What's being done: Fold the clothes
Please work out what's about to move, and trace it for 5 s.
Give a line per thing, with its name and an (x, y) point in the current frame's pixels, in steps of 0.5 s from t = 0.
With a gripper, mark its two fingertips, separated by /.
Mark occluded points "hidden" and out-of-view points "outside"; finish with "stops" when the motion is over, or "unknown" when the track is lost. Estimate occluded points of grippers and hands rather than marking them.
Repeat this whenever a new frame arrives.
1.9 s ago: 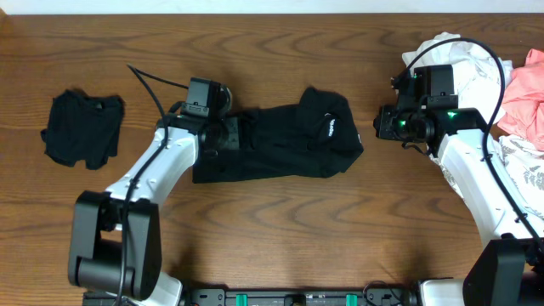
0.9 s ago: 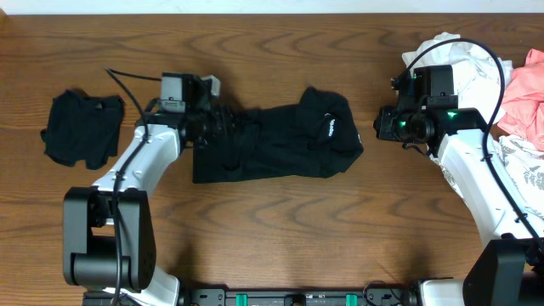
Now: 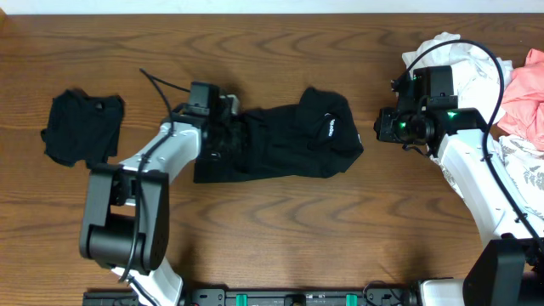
black garment with white logo: (282, 143) (286, 143) (286, 143) (286, 143) (286, 143) (286, 143) (286, 143) (286, 143) (282, 143) (274, 144) (269, 145)
robot's left gripper: (234, 143)/(249, 143) (253, 147)/(267, 147) (245, 132)/(259, 131) (252, 128)/(266, 128) (261, 121)/(275, 121) (260, 121)/(274, 120) (237, 118)/(253, 115) (211, 127)/(227, 122) stops
robot's right gripper: (376, 125)/(381, 126) (376, 125)/(382, 126) (376, 125)/(382, 126) (376, 127)/(382, 128) (376, 131)/(382, 131) (376, 132)/(382, 132) (371, 129)/(389, 132) (342, 129)/(365, 132) (331, 126)/(349, 130) (315, 131)/(333, 134) (321, 135)/(325, 137)

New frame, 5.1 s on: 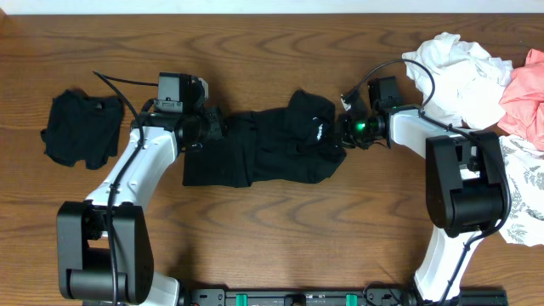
black garment with white logo: (268, 145) (296, 139) (325, 133) (332, 130) (307, 135) (291, 138) (281, 138) (277, 138) stops
robot's left gripper: (211, 128)/(227, 124) (211, 129)/(227, 125) (211, 130)/(227, 125) (210, 131)/(227, 127) (208, 135)/(228, 129) (208, 137)/(228, 132) (196, 139)/(216, 133) (193, 139)/(214, 133) (193, 139)/(214, 133) (184, 137)/(205, 131) (206, 103)/(228, 100)
robot's right gripper: (323, 138)/(323, 138) (348, 134)/(348, 134) (399, 104)/(399, 104) (372, 101)/(372, 101) (295, 112)/(295, 112) (273, 119)/(273, 119) (269, 95)/(269, 95) (245, 122)/(245, 122) (239, 140)/(246, 137) (296, 76)/(317, 74) (357, 64)/(376, 67)

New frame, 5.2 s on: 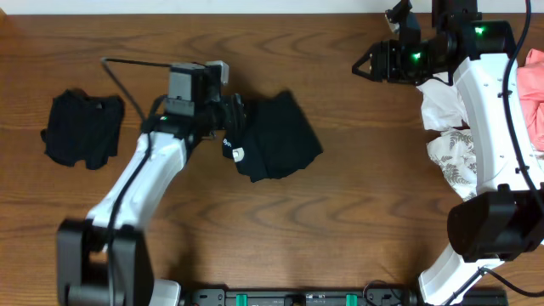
robot's left gripper: (227, 107)/(248, 106) (220, 128)/(239, 125) (208, 101)/(232, 97) (271, 91)/(288, 90) (292, 126)/(306, 121) (287, 107)/(302, 105) (256, 91)/(274, 88) (265, 119)/(281, 114) stops
robot's right gripper: (354, 69)/(372, 72) (359, 78)/(377, 81) (361, 80)/(379, 82) (361, 80)/(380, 82) (363, 81)/(381, 83) (364, 94)/(376, 92) (314, 116)/(316, 115) (293, 145)/(296, 144) (311, 172)/(312, 172) (294, 149)/(297, 148) (287, 153)/(288, 153)

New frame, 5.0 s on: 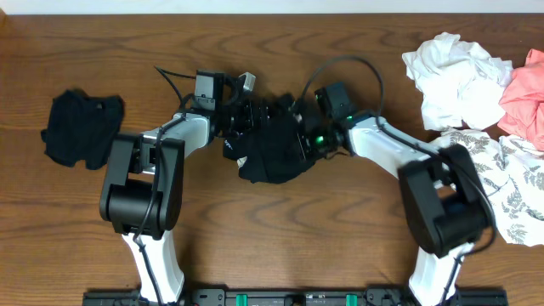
black garment with white logo: (272, 140) (274, 141) (274, 141) (274, 141) (274, 141) (264, 141) (218, 141) stops
robot's left gripper: (265, 119)/(281, 114) (264, 118)/(281, 113) (264, 114)/(284, 109) (225, 100)/(252, 91) (199, 126)/(230, 114) (194, 136)/(225, 123) (167, 123)/(200, 107) (169, 154)/(202, 133) (182, 172)/(209, 148) (188, 177)/(214, 154) (187, 178)/(213, 155)
robot's right gripper: (287, 153)/(288, 153) (294, 160)/(294, 160) (292, 157)/(294, 157) (298, 124)/(302, 124) (315, 129)/(320, 129) (306, 149)/(310, 149) (244, 165)/(248, 165) (282, 153)/(285, 153) (259, 135)/(260, 135) (254, 140)/(255, 139) (253, 139)/(253, 139)

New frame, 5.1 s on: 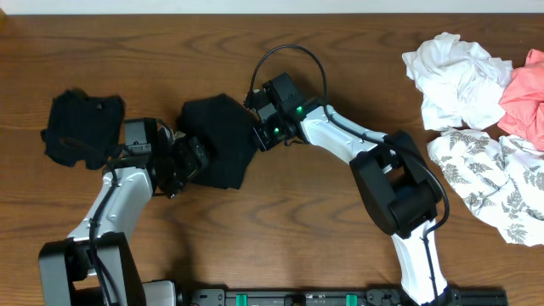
black garment with white logo: (216, 140) (216, 140) (218, 140) (208, 135) (150, 111) (92, 87) (80, 107) (81, 108) (80, 107) (82, 126) (82, 142)
robot's left gripper: (186, 178)/(212, 155) (192, 168)/(216, 146) (214, 151)/(215, 150) (199, 147)/(201, 145) (158, 125)/(160, 123) (77, 78)/(78, 76) (68, 105)/(69, 102) (70, 97)/(71, 95) (66, 100)/(68, 98) (70, 129)/(73, 124) (49, 180)/(73, 146)
robot's right gripper: (253, 139)/(253, 139) (253, 140)/(253, 140) (253, 140)/(253, 140) (288, 120)/(288, 120) (319, 96)/(319, 96) (321, 100)/(321, 100) (321, 100)/(321, 100) (321, 101)/(321, 101) (321, 102)/(321, 102) stops

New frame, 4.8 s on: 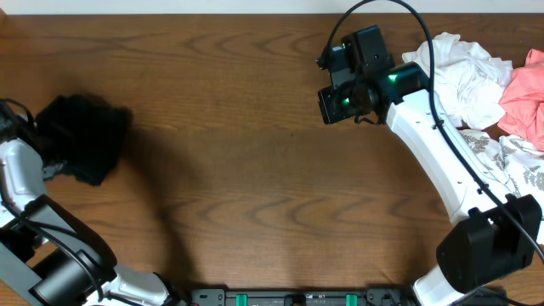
black garment with white logo: (83, 138) (80, 148) (80, 150) (80, 150) (80, 150) (77, 144) (75, 140) stops
robot's left gripper: (66, 158)/(73, 149) (45, 184)/(69, 149) (25, 165)/(47, 127) (77, 118)/(78, 117) (90, 118)/(91, 117) (95, 117)/(101, 105) (90, 101)/(96, 85) (117, 80)/(138, 66) (154, 106)/(191, 100) (149, 117)/(189, 114) (141, 118)/(187, 119)
robot's right gripper: (322, 106)/(322, 106) (323, 106)/(323, 106) (323, 106)/(323, 106) (323, 106)/(323, 106) (324, 110)/(324, 110) (326, 113)/(326, 113) (324, 114)/(327, 113) (322, 109)/(335, 105) (362, 85)/(403, 89) (385, 91)/(426, 98) (402, 107)/(450, 113)

